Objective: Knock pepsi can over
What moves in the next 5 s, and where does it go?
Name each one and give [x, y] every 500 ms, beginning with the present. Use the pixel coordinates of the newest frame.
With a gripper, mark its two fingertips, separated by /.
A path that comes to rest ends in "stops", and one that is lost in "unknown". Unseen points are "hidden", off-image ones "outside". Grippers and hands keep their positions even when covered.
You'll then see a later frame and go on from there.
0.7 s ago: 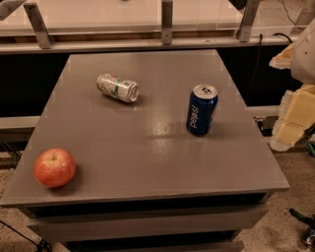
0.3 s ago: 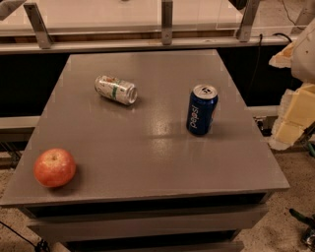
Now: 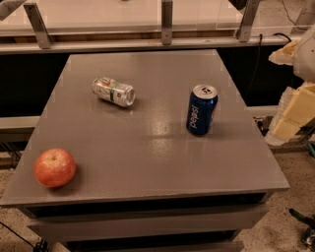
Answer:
white gripper with yellow fingers: [271, 59]/[270, 141] [268, 53]/[255, 127] [254, 53]/[239, 120] [236, 59]/[225, 120] [223, 66]/[214, 127] [217, 70]/[209, 130] [215, 74]/[207, 133] [213, 78]/[207, 136] [208, 82]/[204, 140] [204, 87]/[200, 144] [201, 91]/[196, 148]

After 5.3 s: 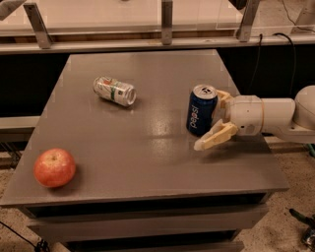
blue pepsi can: [202, 110] [202, 110] [202, 110] [202, 110] [203, 108] [210, 101] [219, 100] [229, 104] [229, 112] [217, 119] [212, 122]
white gripper with yellow fingers: [201, 90]/[196, 147] [202, 87]/[198, 144] [203, 90]/[198, 134] [203, 97]/[197, 124] [204, 98]/[197, 120] [210, 91]/[206, 113] [218, 91]/[218, 114] [225, 94]/[228, 119] [221, 100]/[229, 127] [209, 107]/[218, 135] [204, 109]/[213, 138]

